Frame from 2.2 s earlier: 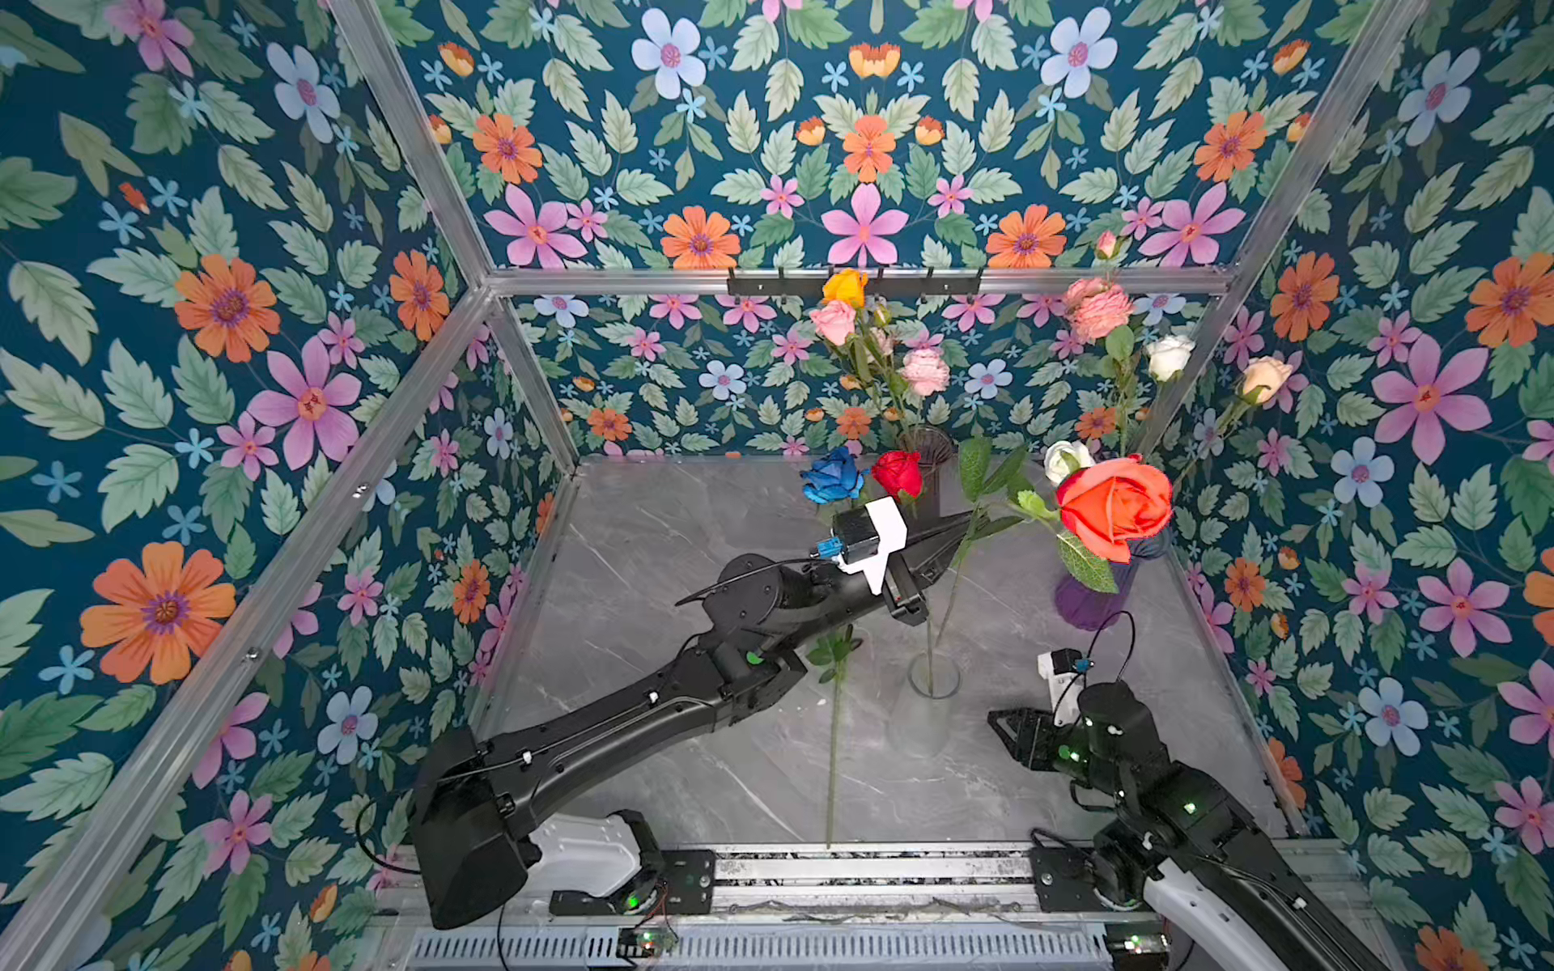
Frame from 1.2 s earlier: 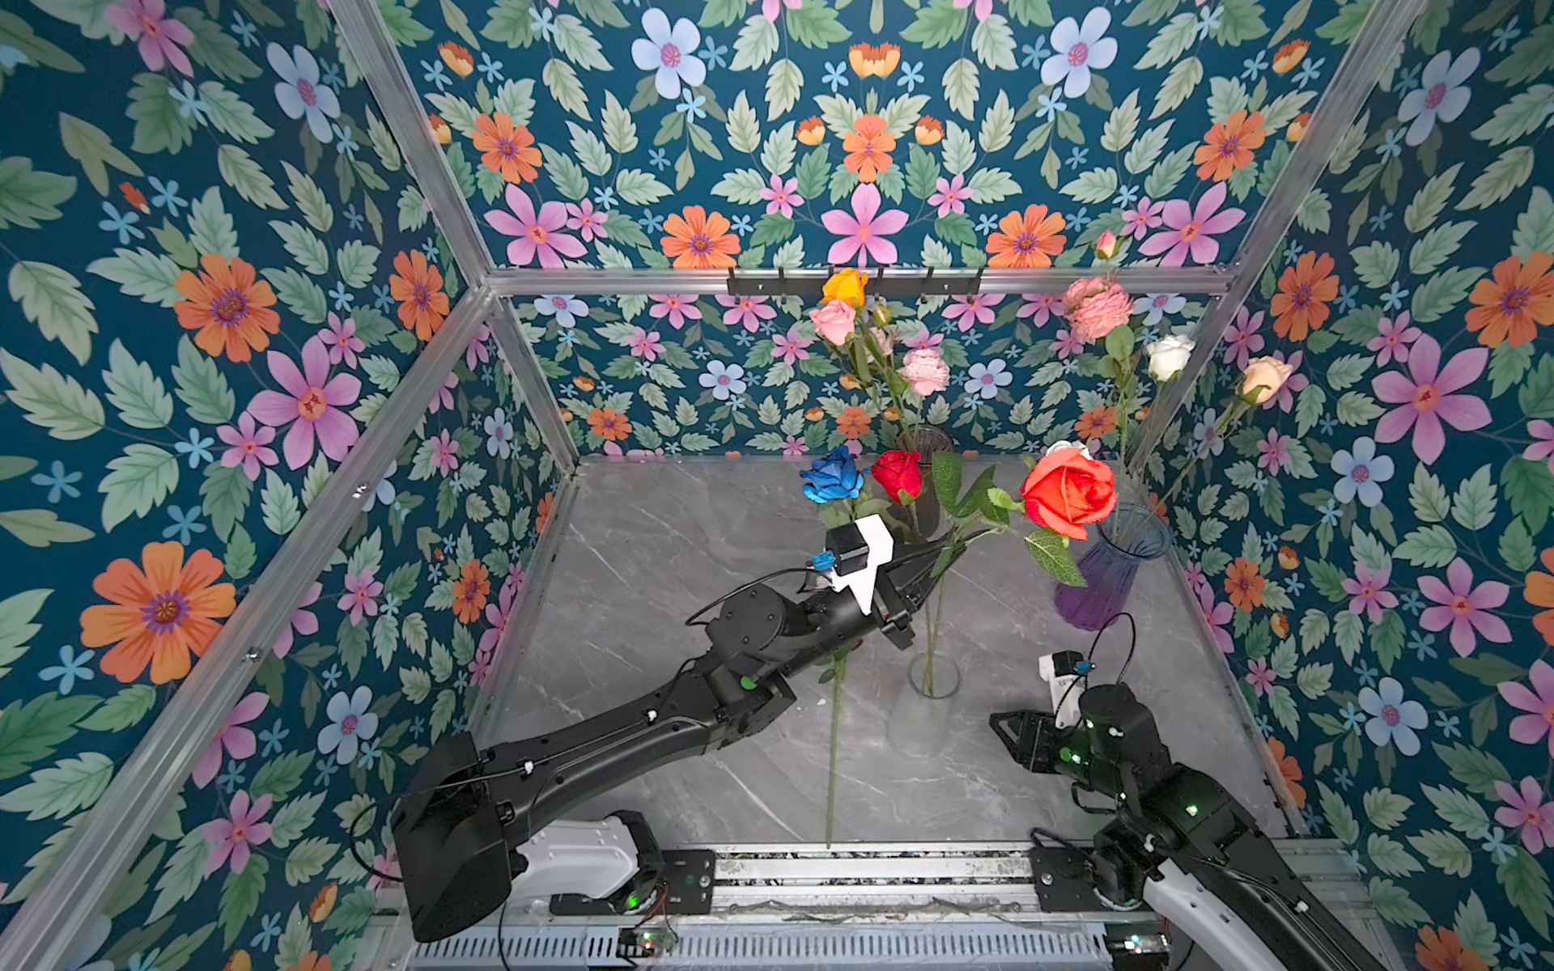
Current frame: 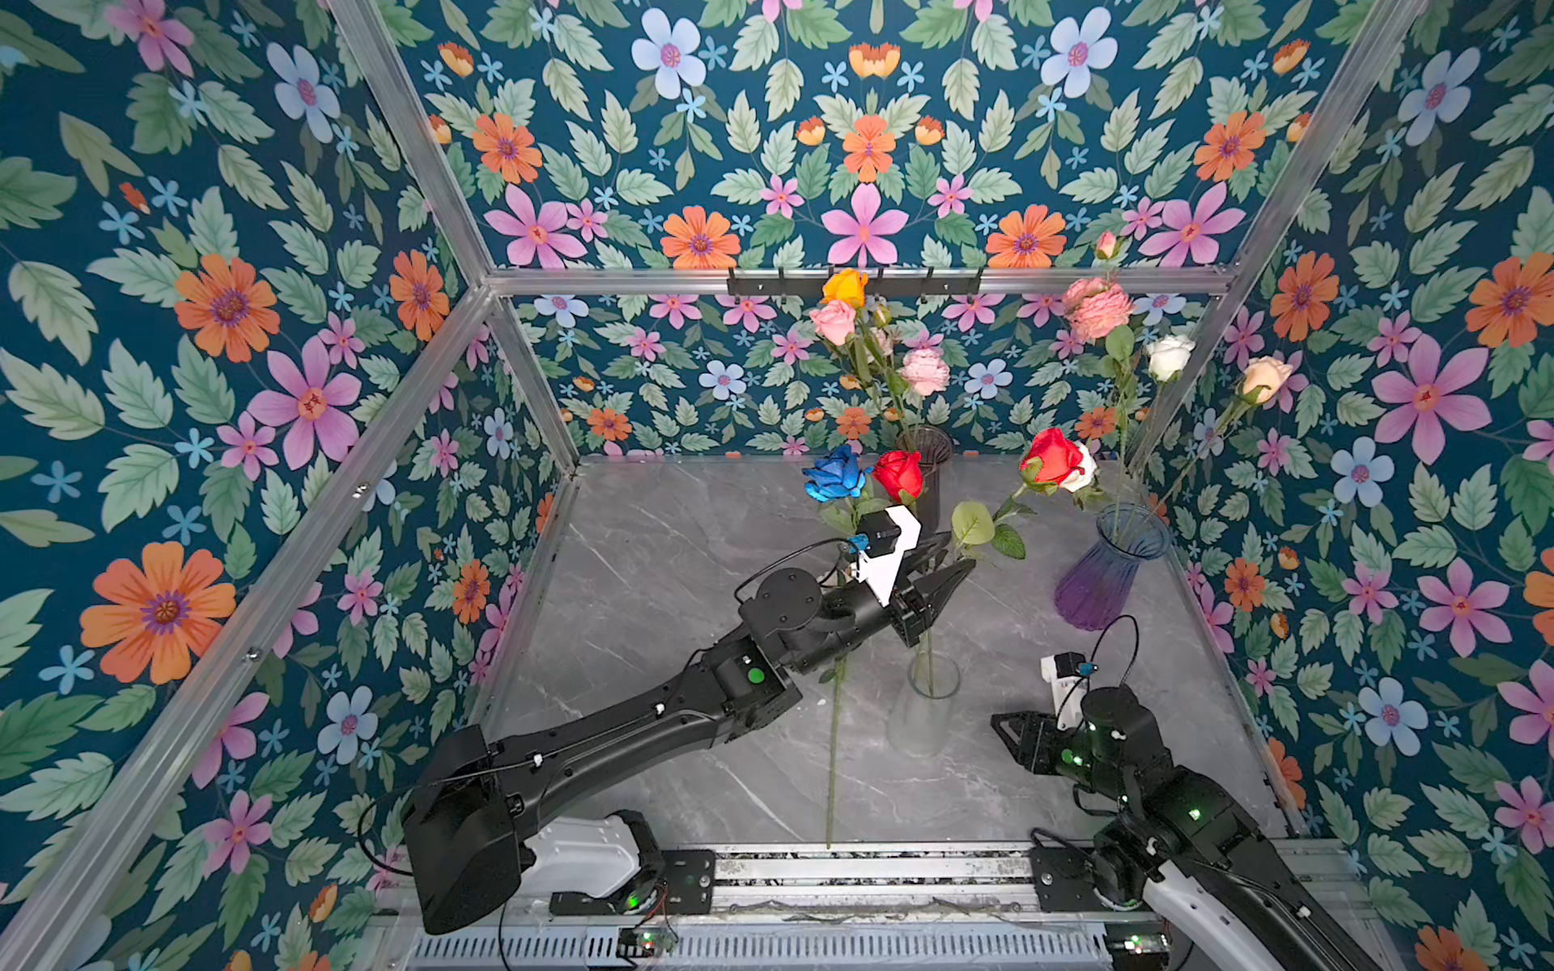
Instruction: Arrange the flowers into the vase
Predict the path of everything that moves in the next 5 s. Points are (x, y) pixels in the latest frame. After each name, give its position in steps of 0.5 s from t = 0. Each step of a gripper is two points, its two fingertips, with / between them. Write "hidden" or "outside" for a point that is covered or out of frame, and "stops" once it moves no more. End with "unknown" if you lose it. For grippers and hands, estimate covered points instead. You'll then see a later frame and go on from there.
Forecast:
red rose with light green leaves: (983, 551) (993, 583) stops
cream peony spray: (838, 672) (838, 672) (838, 672) (838, 672) (836, 672) (834, 671) (822, 666) (789, 618) (730, 520) (924, 556) (1023, 593)
robot's left gripper: (952, 536)/(975, 561) (942, 529)/(982, 577) (934, 544)/(968, 595) (839, 621)/(871, 651) (818, 658)/(849, 667) (823, 683)/(847, 692) (826, 681)/(830, 682) (796, 649)/(799, 649) (745, 585)/(747, 586) (893, 592)/(894, 597) (990, 604)/(992, 609)

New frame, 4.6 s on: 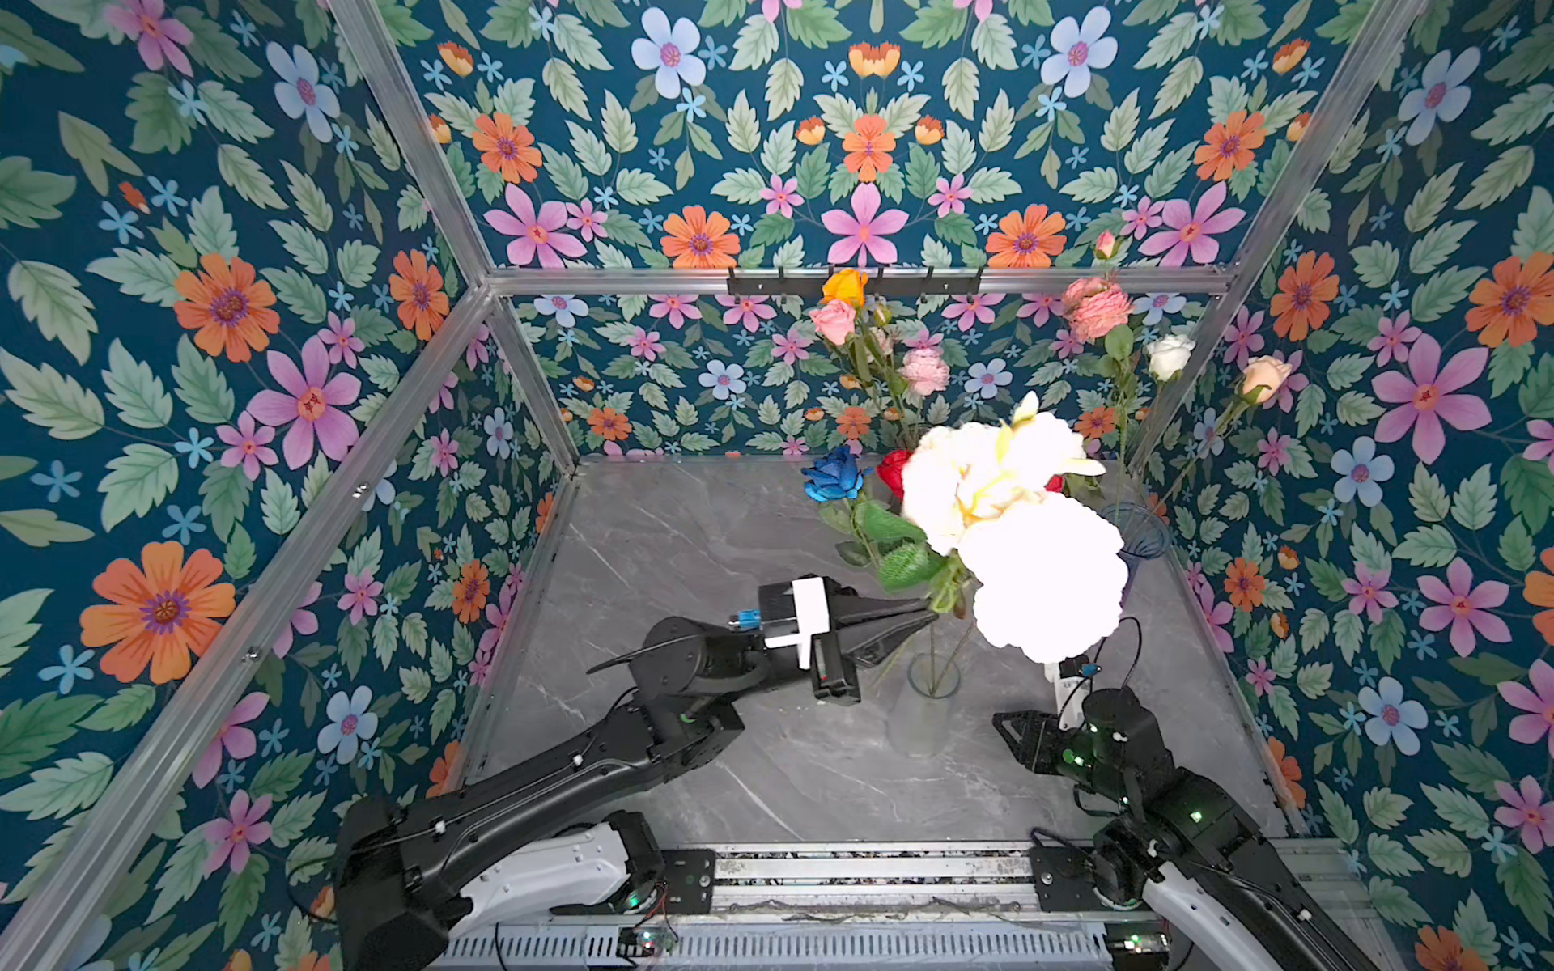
red rose with light green leaves: (991, 585) (991, 585) (991, 585) (991, 585) (991, 585) (985, 581) (985, 582) (986, 583) (973, 579) (956, 575) (949, 573)
cream peony spray: (971, 568) (1031, 597) (1010, 592) (969, 563) (969, 549) (987, 587) (991, 601) (993, 612) (984, 616) (973, 618) (957, 606)
robot's left gripper: (933, 603)/(935, 609) (993, 604)/(994, 610) (982, 622)/(983, 627) (952, 613)/(954, 615) (955, 608)/(957, 611) (956, 608)/(965, 618) (956, 614)/(958, 616) (976, 615)/(993, 641) (981, 617)/(983, 621) (978, 640)/(981, 644) (963, 642)/(965, 644)

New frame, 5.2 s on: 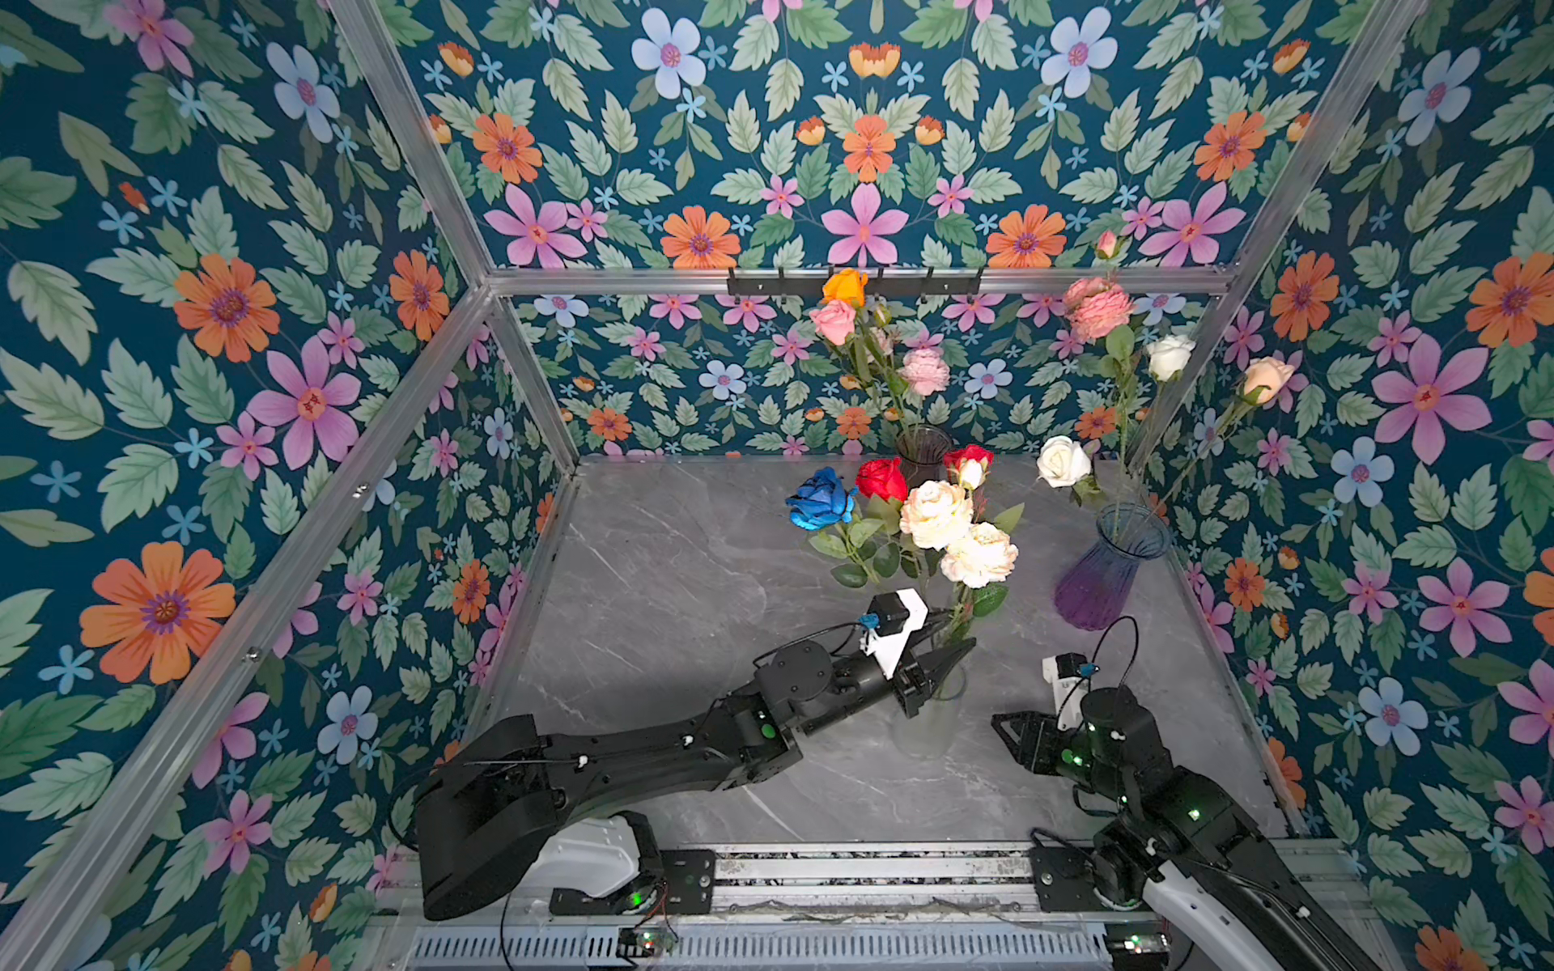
red rose with light green leaves: (949, 573) (948, 573) (945, 573) (942, 573) (942, 573) (942, 573) (928, 556) (914, 540) (908, 521) (917, 490) (912, 473)
cream peony spray: (949, 597) (944, 592) (942, 590) (942, 590) (942, 590) (942, 590) (925, 567) (907, 545) (897, 520) (895, 483) (881, 460)
clear glass vase: (928, 706) (928, 706) (928, 706) (928, 706) (928, 706) (928, 706) (915, 689) (901, 672) (890, 650) (876, 606) (861, 578)
blue rose: (874, 580) (874, 580) (874, 580) (874, 580) (874, 580) (874, 580) (859, 562) (843, 544) (835, 518) (831, 471) (807, 450)
red rose with dark leaves: (913, 575) (911, 577) (910, 578) (910, 578) (910, 578) (910, 578) (894, 560) (878, 543) (868, 520) (859, 476) (836, 454)
robot's left gripper: (956, 615)/(975, 641) (951, 603)/(981, 648) (927, 657)/(946, 724) (883, 782)/(899, 842) (886, 754)/(934, 813) (883, 712)/(946, 747) (899, 691)/(955, 720) (891, 671)/(939, 695) (864, 634)/(910, 654) (847, 573)/(892, 591) (845, 569)/(884, 590)

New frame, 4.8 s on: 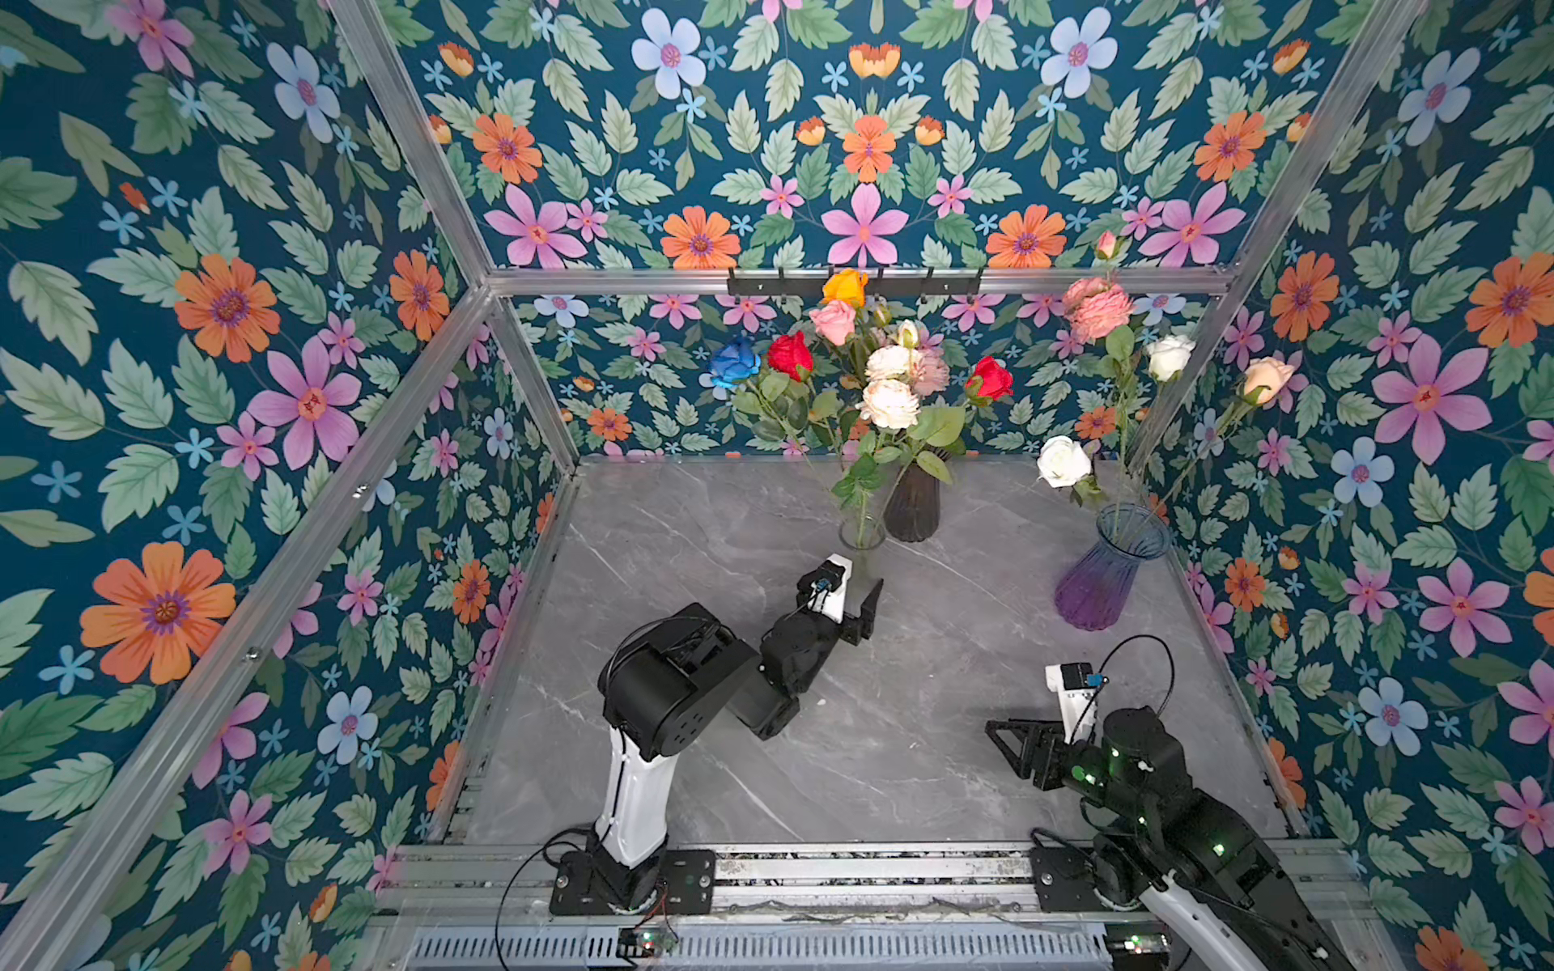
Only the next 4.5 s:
robot's left gripper: (838, 561)/(879, 579) (846, 571)/(885, 590) (841, 568)/(887, 590) (827, 581)/(880, 607) (761, 573)/(818, 598) (655, 597)/(721, 596) (614, 623)/(679, 614) (585, 612)/(649, 595) (598, 592)/(659, 578) unknown
robot's right gripper: (987, 727)/(1009, 725) (987, 727)/(1009, 725) (987, 727)/(1009, 725) (987, 727)/(1009, 725) (968, 712)/(997, 713) (975, 633)/(1029, 621) (1021, 626)/(1082, 622) (1038, 595)/(1099, 599) (1039, 589)/(1097, 594) unknown

